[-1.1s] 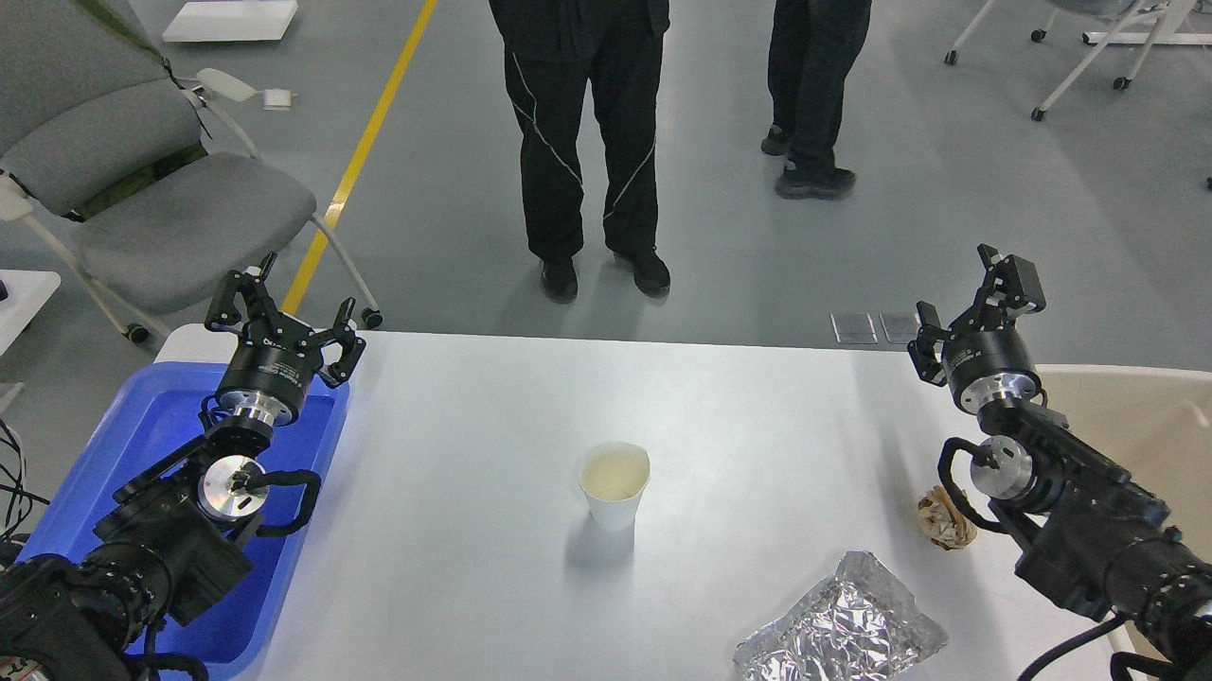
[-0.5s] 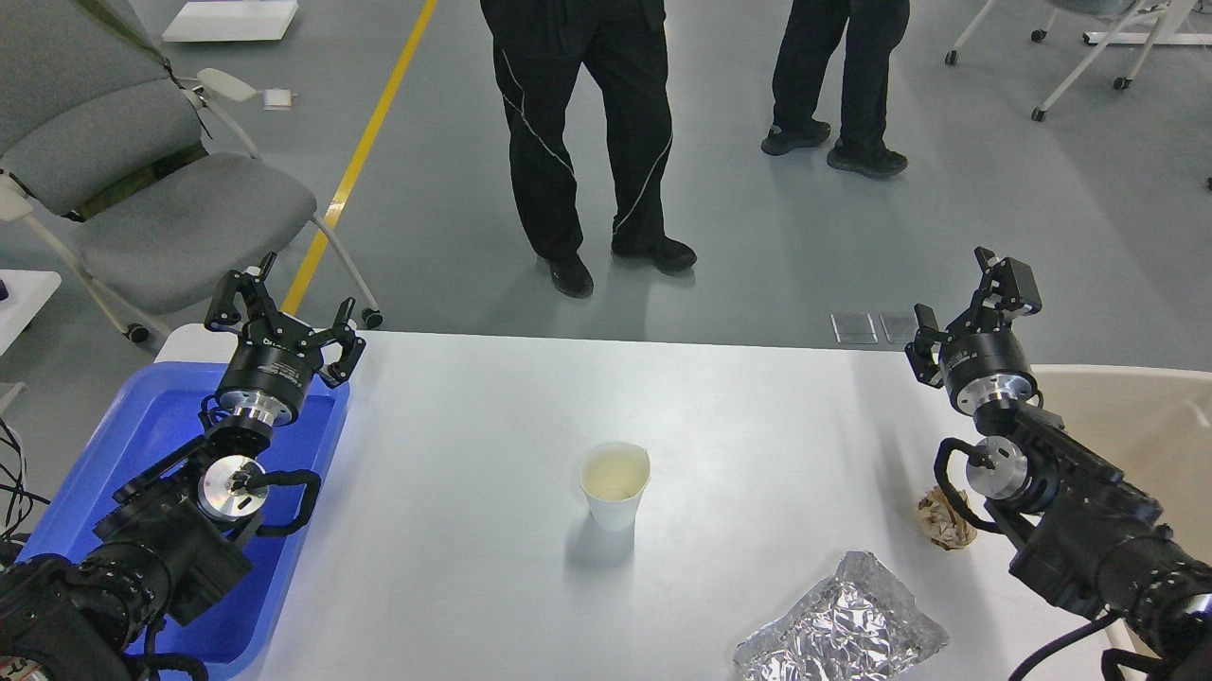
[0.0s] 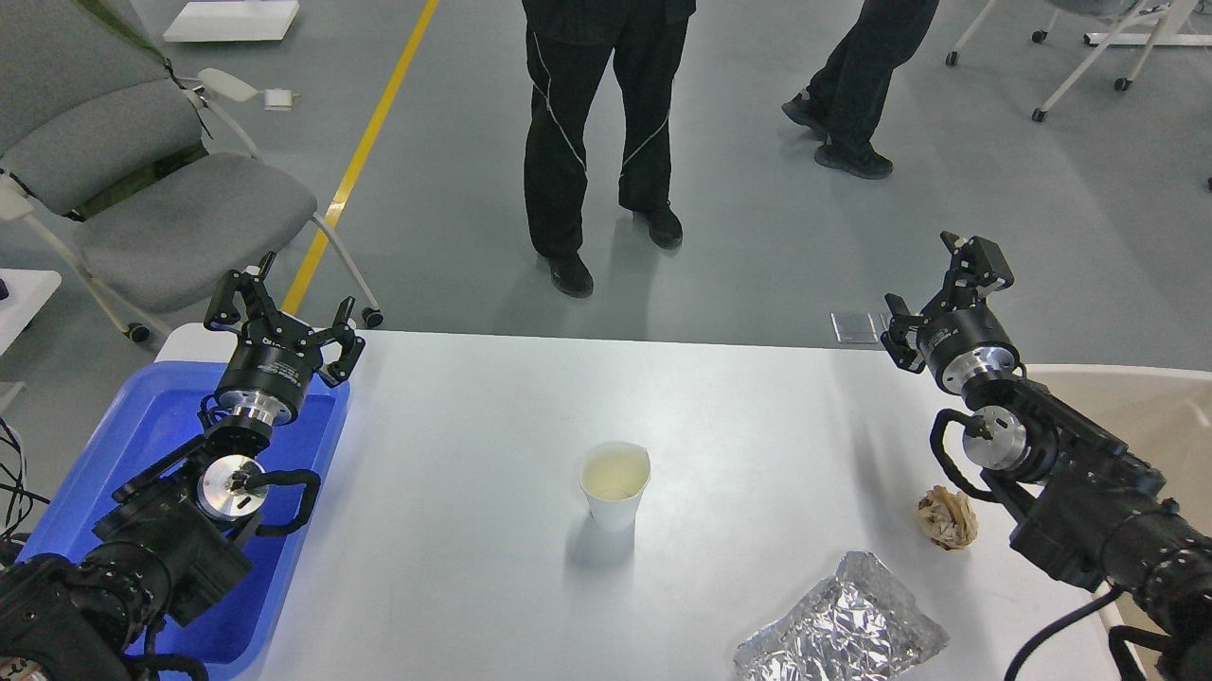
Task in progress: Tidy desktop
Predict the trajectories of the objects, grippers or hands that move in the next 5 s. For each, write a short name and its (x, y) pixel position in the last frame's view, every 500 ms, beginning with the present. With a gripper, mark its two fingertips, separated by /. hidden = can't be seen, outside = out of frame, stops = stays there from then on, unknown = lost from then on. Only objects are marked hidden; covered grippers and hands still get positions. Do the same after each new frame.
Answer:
white paper cup: (615, 486) (615, 486) (615, 486) (615, 486) (615, 486) (615, 486) (615, 486) (619, 487) (628, 489) (621, 473) (597, 406)
robot's right gripper: (952, 226)/(901, 284) (860, 219)/(846, 293) (757, 246)/(801, 293) (606, 397)/(672, 374) (617, 436)/(678, 399) (617, 437)/(680, 408) (623, 468)/(672, 452) (641, 448)/(641, 448) (637, 458)/(637, 458) (614, 428)/(614, 428) (587, 351)/(587, 351)

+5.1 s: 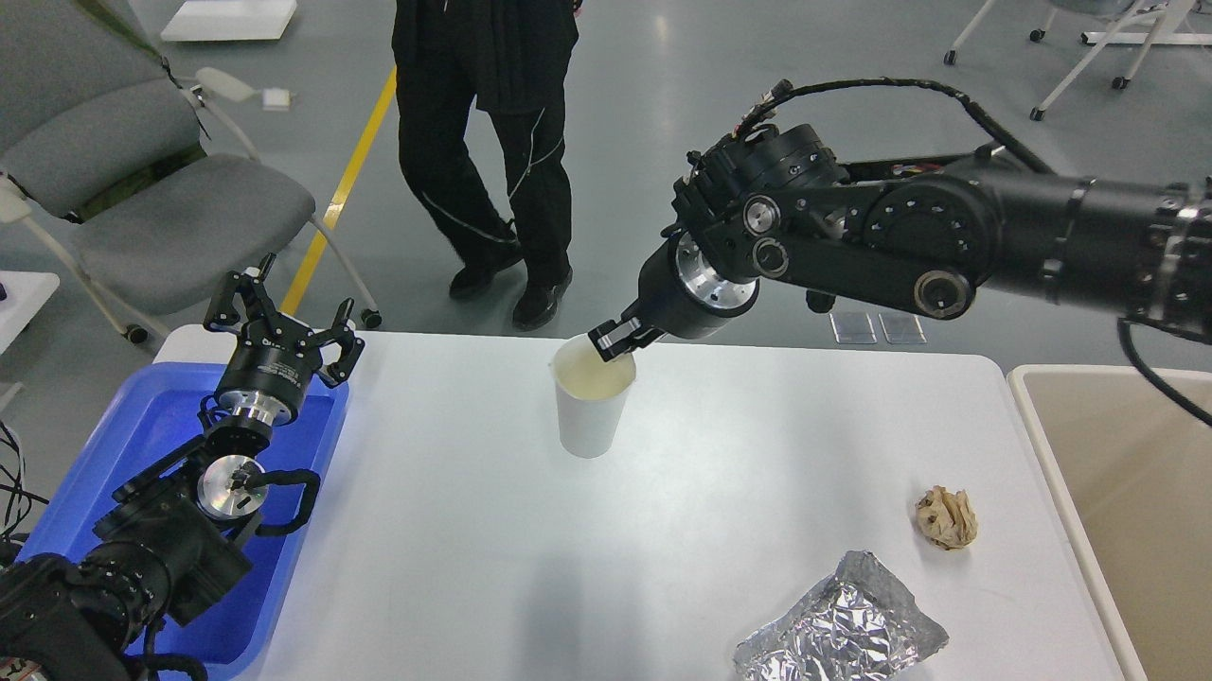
white paper cup: (593, 395) (626, 339) (807, 270) (1009, 254) (1175, 285) hidden hidden hidden hidden hidden hidden
robot's right gripper: (594, 337)/(594, 337) (631, 288)/(631, 288) (807, 206)/(807, 206) (1064, 216)/(1064, 216) outside outside outside outside outside outside outside/(1164, 382)

